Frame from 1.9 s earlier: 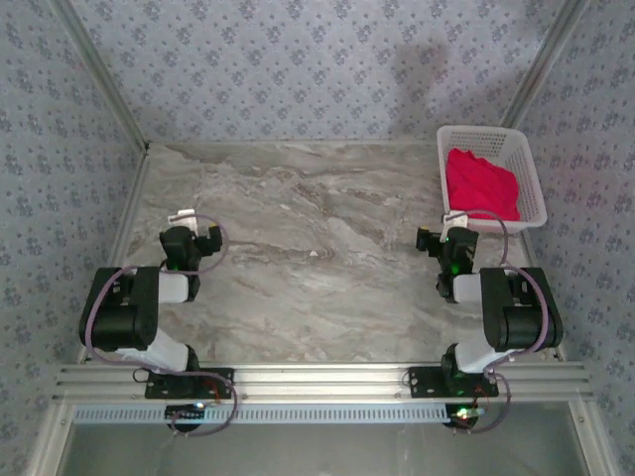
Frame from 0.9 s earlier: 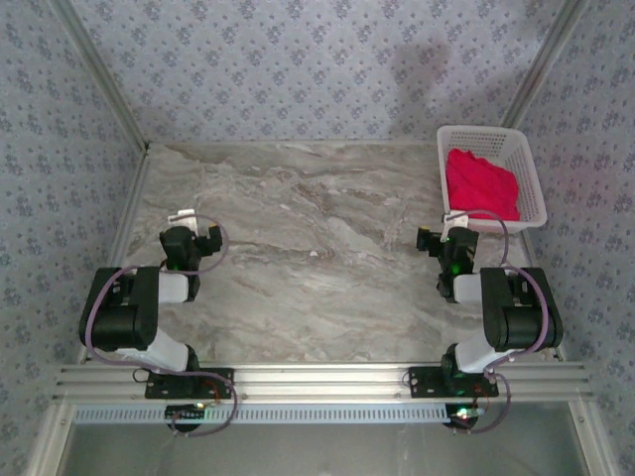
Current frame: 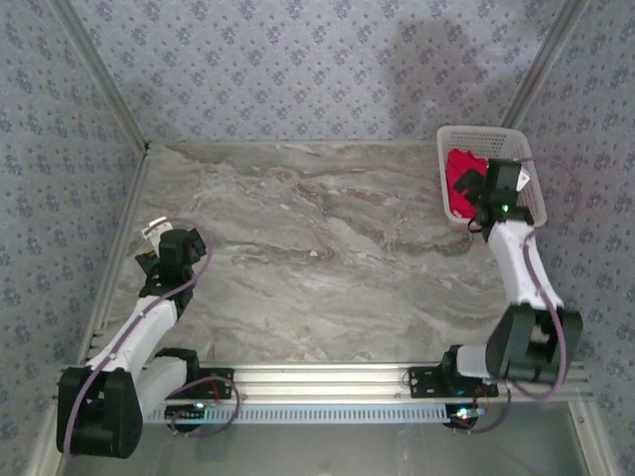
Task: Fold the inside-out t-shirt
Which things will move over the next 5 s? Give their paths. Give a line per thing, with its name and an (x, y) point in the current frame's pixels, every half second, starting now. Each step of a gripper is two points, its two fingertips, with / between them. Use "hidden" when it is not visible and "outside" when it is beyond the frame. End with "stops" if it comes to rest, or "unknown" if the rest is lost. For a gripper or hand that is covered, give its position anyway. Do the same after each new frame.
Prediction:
red t-shirt: (480, 186) (480, 186) (480, 186) (479, 187) (473, 191) (472, 172) (430, 155) (310, 234) (304, 241) (304, 244) (312, 238)
robot's left gripper: (151, 251)/(185, 234) (150, 254)/(184, 236) (148, 255)/(181, 236) (138, 265)/(168, 240) (172, 236)/(206, 220) (207, 217)/(243, 208) (203, 235)/(233, 221) (203, 234)/(232, 220) (254, 269)/(278, 261) (272, 259)/(298, 250) (262, 233)/(262, 233)
robot's right gripper: (469, 182)/(497, 206) (468, 185)/(487, 208) (457, 183)/(479, 200) (463, 193)/(464, 193) (451, 189)/(451, 190) (476, 131)/(477, 132) (472, 28)/(473, 29) (315, 126)/(337, 129) (352, 226)/(377, 230) (342, 238)/(360, 244) (353, 225)/(354, 225)

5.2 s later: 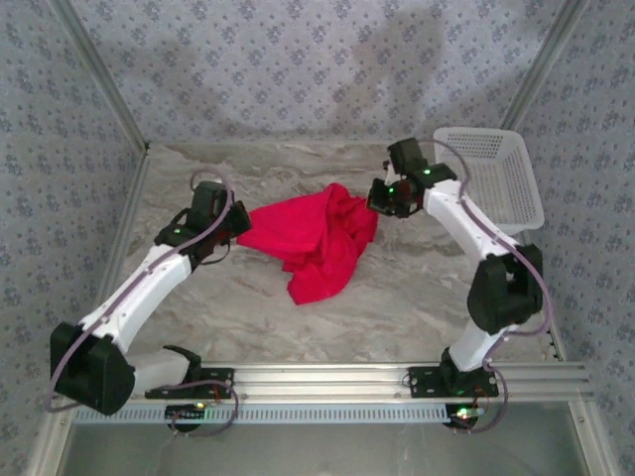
red t-shirt: (316, 236) (313, 227) (311, 218) (311, 216) (311, 216) (311, 216) (311, 216) (311, 216) (298, 219) (292, 223) (297, 231)
robot's left gripper: (242, 216)/(242, 216) (169, 187)/(169, 187) (189, 187)/(210, 174) (259, 224)/(280, 217) (283, 222)/(292, 221) (273, 198)/(276, 197) (292, 214)/(311, 213) (285, 221)/(285, 221) (242, 167)/(242, 167) (195, 131)/(195, 131) (195, 169)/(212, 161)
robot's right gripper: (370, 207)/(371, 208) (412, 153)/(413, 153) (384, 149)/(399, 159) (357, 235)/(374, 241) (352, 241)/(369, 248) (355, 236)/(357, 237) (355, 236)/(357, 237) (363, 233)/(363, 234) (384, 241)/(384, 242) (396, 261)/(397, 261) (368, 231)/(390, 236)

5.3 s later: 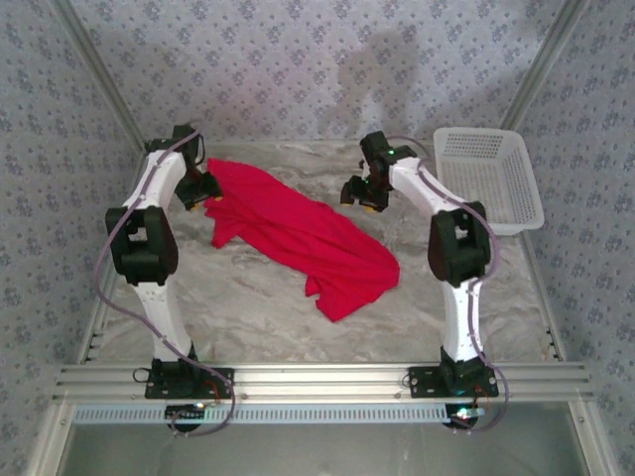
red t-shirt: (301, 235) (301, 235) (301, 235) (298, 232) (296, 229) (312, 261) (312, 262) (312, 258) (282, 205) (267, 156) (288, 177)
robot's left gripper: (199, 206)/(216, 199) (204, 184)/(218, 175) (211, 182)/(220, 177) (213, 182)/(213, 182) (198, 132)/(198, 132) (196, 219)/(196, 219) (202, 230)/(202, 230) (204, 230)/(204, 230) (167, 144)/(167, 144) (91, 88)/(91, 88) (109, 86)/(109, 86)
robot's right gripper: (347, 203)/(365, 208) (338, 200)/(356, 204) (327, 204)/(347, 206) (333, 201)/(334, 202) (332, 171)/(345, 174) (329, 262)/(338, 264) (312, 205)/(330, 205) (326, 221)/(326, 221) (354, 134)/(355, 134) (426, 73)/(427, 74) (449, 49)/(450, 49)

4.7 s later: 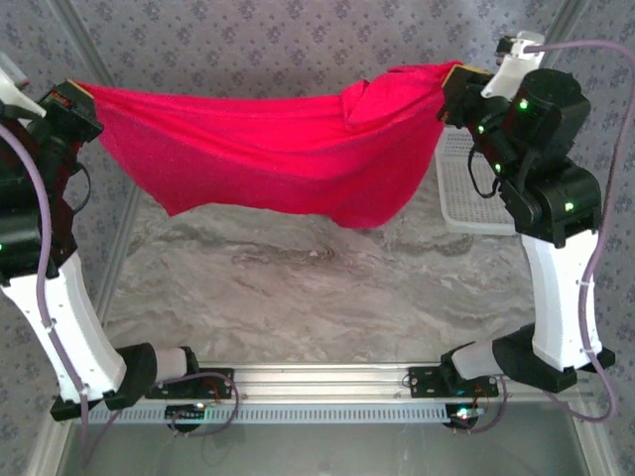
red t-shirt: (271, 146) (293, 202) (296, 243) (295, 240) (293, 236) (331, 254) (332, 252) (320, 245) (282, 228) stops
robot's left gripper: (76, 88)/(76, 88) (151, 110)/(151, 110) (174, 178)/(193, 165) (218, 238)/(236, 226) (241, 260)/(256, 248) (319, 249)/(334, 245) (294, 179)/(306, 170) (263, 183)/(275, 175) (232, 186)/(249, 177) (242, 267)/(259, 260) (236, 272)/(253, 264)
robot's right gripper: (456, 70)/(457, 70) (412, 65)/(412, 65) (366, 125)/(397, 137) (334, 250)/(366, 259) (331, 186)/(357, 195) (338, 171)/(363, 180) (348, 211)/(370, 216) (362, 197)/(384, 205) (353, 229)/(375, 230) (344, 310)/(358, 306) (347, 312)/(360, 307)

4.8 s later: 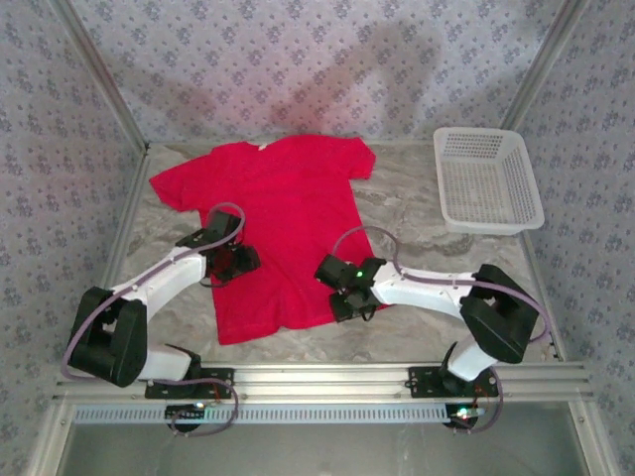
red t-shirt: (279, 227) (279, 227) (279, 227) (278, 226) (281, 224) (287, 218) (294, 213) (300, 210) (301, 208) (306, 200) (311, 199)
robot's left gripper: (237, 271)/(254, 263) (236, 270)/(252, 263) (258, 262)/(279, 260) (311, 277)/(337, 297) (292, 262)/(313, 272) (251, 264)/(255, 264) (279, 241)/(279, 241) (314, 213)/(314, 213) (319, 201)/(319, 201) (370, 177)/(370, 177) (367, 166)/(367, 166)
robot's right gripper: (342, 312)/(358, 306) (352, 305)/(353, 305) (349, 292)/(350, 292) (350, 271)/(351, 271) (366, 260)/(367, 260) (388, 249)/(389, 249) (405, 228)/(406, 228) (401, 225)/(409, 229) (339, 257)/(339, 257) (280, 180)/(305, 190) (278, 187)/(299, 200)

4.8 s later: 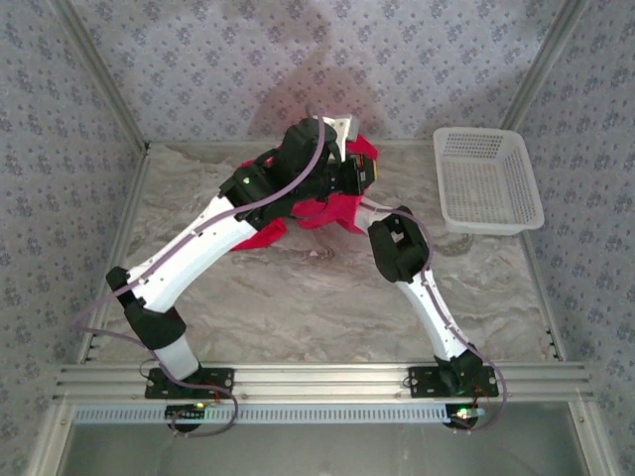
red t-shirt: (309, 194) (315, 206) (321, 215) (324, 217) (321, 213) (321, 212) (318, 224) (336, 215) (343, 206) (337, 199) (311, 234)
robot's left gripper: (374, 169)/(374, 169) (317, 159)/(317, 159) (281, 188)/(289, 184) (350, 268)/(370, 280) (351, 250)/(384, 259) (354, 249)/(354, 249) (277, 181)/(277, 181) (293, 211)/(293, 211) (276, 241)/(276, 241) (259, 231)/(259, 231) (249, 224)/(251, 224)
robot's right gripper: (277, 185)/(303, 198) (292, 205)/(292, 205) (313, 202)/(314, 202) (320, 207)/(320, 207) (320, 203)/(321, 203) (333, 204)/(334, 205) (349, 243)/(350, 243) (349, 197)/(349, 197) (346, 165)/(347, 165) (367, 123)/(368, 124) (347, 195)/(347, 195)

